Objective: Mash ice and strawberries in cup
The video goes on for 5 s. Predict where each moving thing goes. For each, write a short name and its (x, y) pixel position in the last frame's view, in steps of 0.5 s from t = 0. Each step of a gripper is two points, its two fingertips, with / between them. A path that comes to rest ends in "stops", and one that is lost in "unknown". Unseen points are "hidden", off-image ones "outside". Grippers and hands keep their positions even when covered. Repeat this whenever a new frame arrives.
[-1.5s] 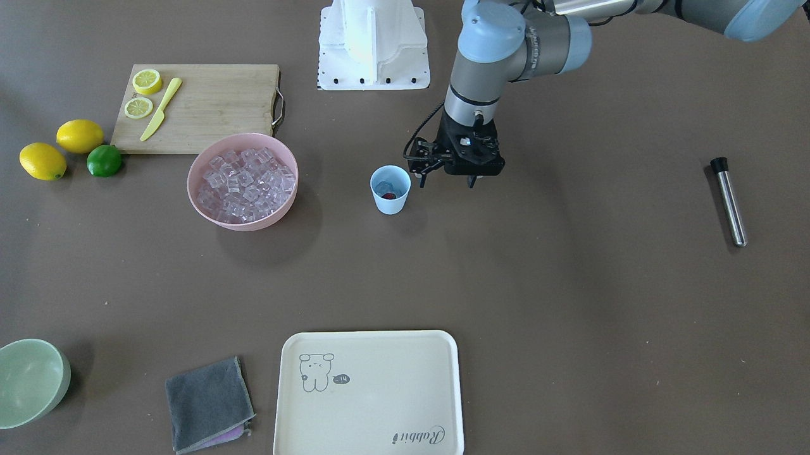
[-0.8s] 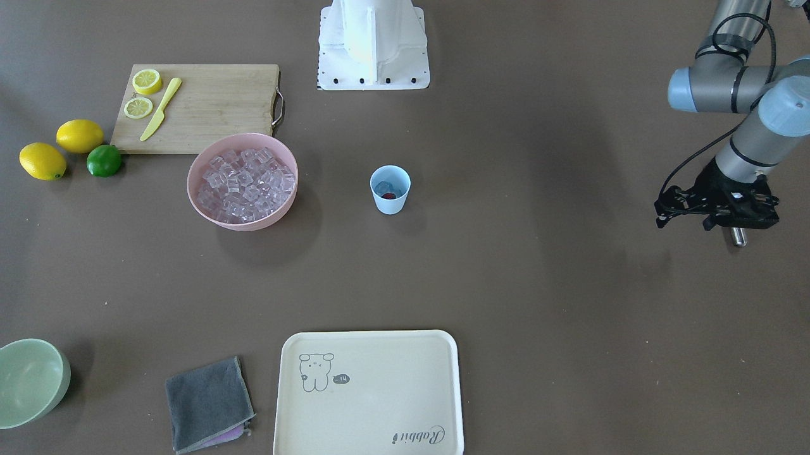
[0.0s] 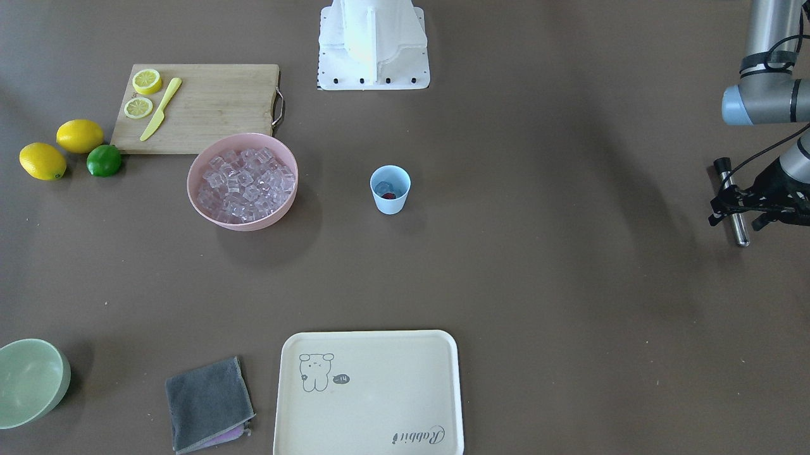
steel muddler with black tip: (732, 202) (730, 202) (728, 202) (727, 202) (725, 202) (725, 202) (725, 202) (715, 208) (696, 218) (678, 227) (633, 222)
robot's left gripper: (753, 228)/(713, 223) (755, 225)/(725, 222) (742, 225)/(732, 224) (740, 226)/(731, 225) (751, 224)/(722, 221) (758, 220)/(720, 217) (744, 220)/(715, 217) (729, 221)/(717, 220) (718, 225)/(706, 222) (687, 248)/(674, 242) (636, 255)/(621, 245)

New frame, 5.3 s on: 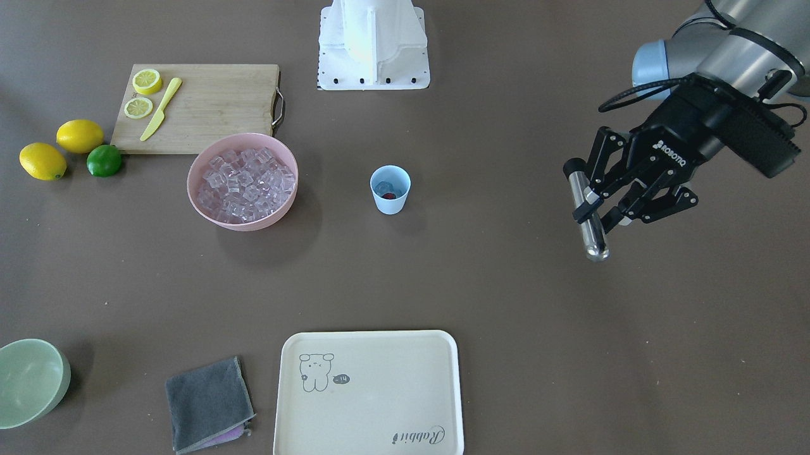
steel muddler with black tip: (586, 209) (490, 178) (438, 159) (416, 148) (402, 148) (401, 164) (397, 168) stops
robot's left gripper: (595, 235)/(578, 223) (501, 191)/(485, 175) (421, 162)/(409, 145) (411, 169)/(398, 152) (400, 151)/(388, 134) (403, 169)/(392, 155) (396, 169)/(385, 156) (391, 175)/(381, 162) (384, 165)/(374, 152) (386, 163)/(376, 150) (396, 170)/(387, 157)

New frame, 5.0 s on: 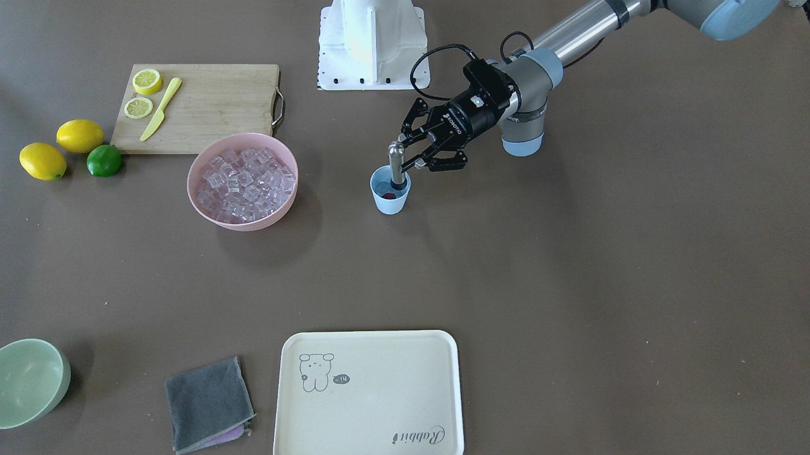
steel muddler with black tip: (397, 167) (395, 158) (391, 163) (385, 165) (382, 151) (487, 187) (589, 200) (678, 200) (745, 199) (740, 205) (737, 210)
robot's left gripper: (397, 169)/(387, 157) (396, 159)/(386, 146) (393, 173)/(384, 160) (385, 169)/(375, 156) (378, 156)/(365, 142) (467, 202)/(451, 191) (623, 225)/(609, 222) (725, 219)/(713, 220) (761, 220)/(750, 221) (762, 222)/(750, 223) (767, 222)/(733, 219)

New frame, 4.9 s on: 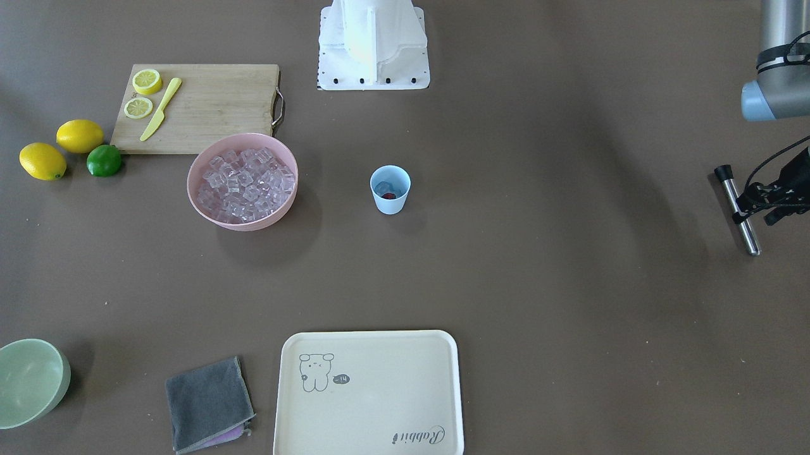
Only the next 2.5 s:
robot's left gripper: (764, 223)/(738, 222) outside/(775, 203) outside outside outside outside

